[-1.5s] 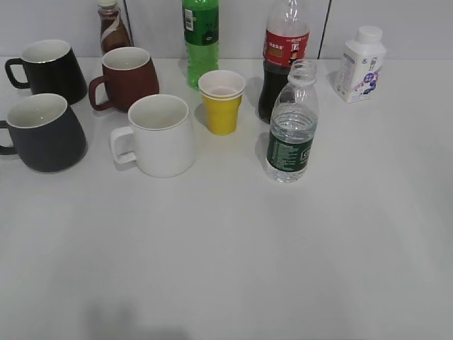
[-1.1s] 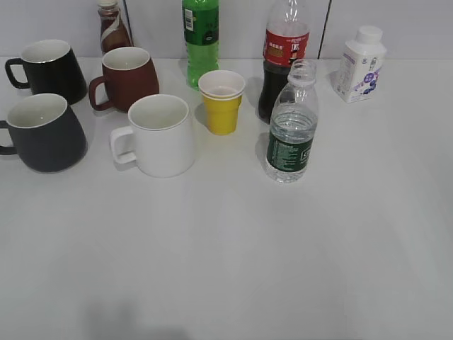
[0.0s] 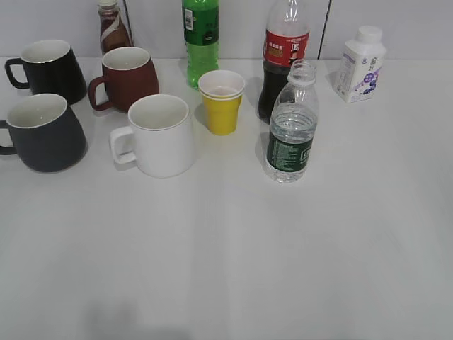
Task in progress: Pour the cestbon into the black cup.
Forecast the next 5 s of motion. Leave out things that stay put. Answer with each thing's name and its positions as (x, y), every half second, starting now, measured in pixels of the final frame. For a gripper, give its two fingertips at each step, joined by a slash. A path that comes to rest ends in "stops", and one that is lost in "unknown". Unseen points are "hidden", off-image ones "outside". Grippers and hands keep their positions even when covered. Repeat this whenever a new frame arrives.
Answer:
dark gray mug: (44, 132) (44, 132) (44, 132) (44, 132) (44, 132) (43, 132) (43, 131) (35, 116) (27, 99) (18, 84) (12, 77)
robot's left gripper: outside outside outside outside outside outside/(5, 141) outside/(6, 132) outside outside outside outside
robot's right gripper: outside outside outside outside outside outside outside outside outside (400, 145)/(452, 136) (324, 154)/(369, 137)

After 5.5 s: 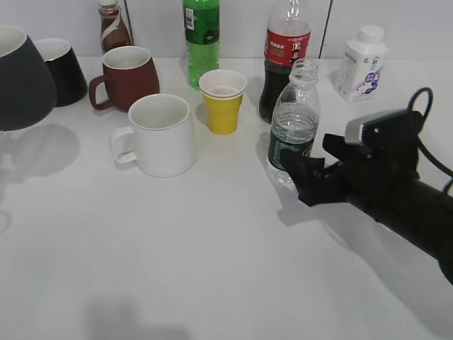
dark gray mug: (11, 77) (28, 101) (108, 138) (147, 148) (159, 153) (165, 157) (165, 157) (163, 152) (128, 112) (74, 81) (63, 109)
clear Cestbon water bottle: (294, 125) (290, 117) (277, 59) (256, 39) (249, 51) (248, 57) (248, 57) (242, 46) (252, 30) (295, 41) (331, 59)
robot's left gripper: outside outside (80, 111)/(83, 113) (125, 106)/(127, 107) (140, 115)/(143, 117) (143, 116)/(145, 118) (143, 116)/(145, 118) (142, 117)/(145, 119) (118, 75)/(120, 77) (11, 45)/(14, 46) (31, 107)/(33, 107)
robot's right gripper: (285, 156)/(323, 143) (260, 131)/(284, 122) (258, 101)/(281, 76) (233, 59)/(245, 17) (237, 68)/(237, 23) (241, 67)/(233, 24) (243, 66)/(231, 25) (236, 57)/(230, 12) (211, 32)/(239, 3) (287, 56)/(316, 46) (299, 64)/(328, 55)

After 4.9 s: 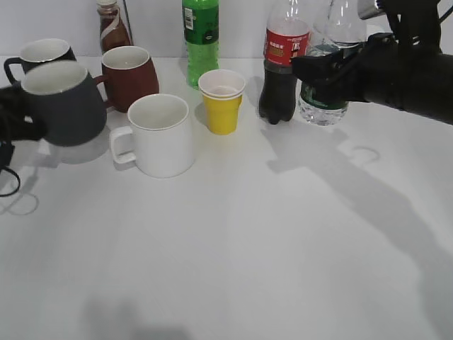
dark gray mug: (62, 103) (66, 128) stops
clear Cestbon water bottle: (331, 59) (331, 59) (331, 59) (323, 80) (314, 119) (312, 122) stops
robot's left gripper: (28, 90)/(30, 90) (33, 115)/(36, 116) (24, 126)/(38, 128) (7, 151)/(23, 152) outside/(4, 121) outside outside stops
robot's right gripper: (300, 65)/(328, 55) (299, 64)/(328, 55) (299, 64)/(327, 55) (293, 91)/(319, 83) (278, 130)/(310, 115) (317, 43)/(363, 24) outside stops

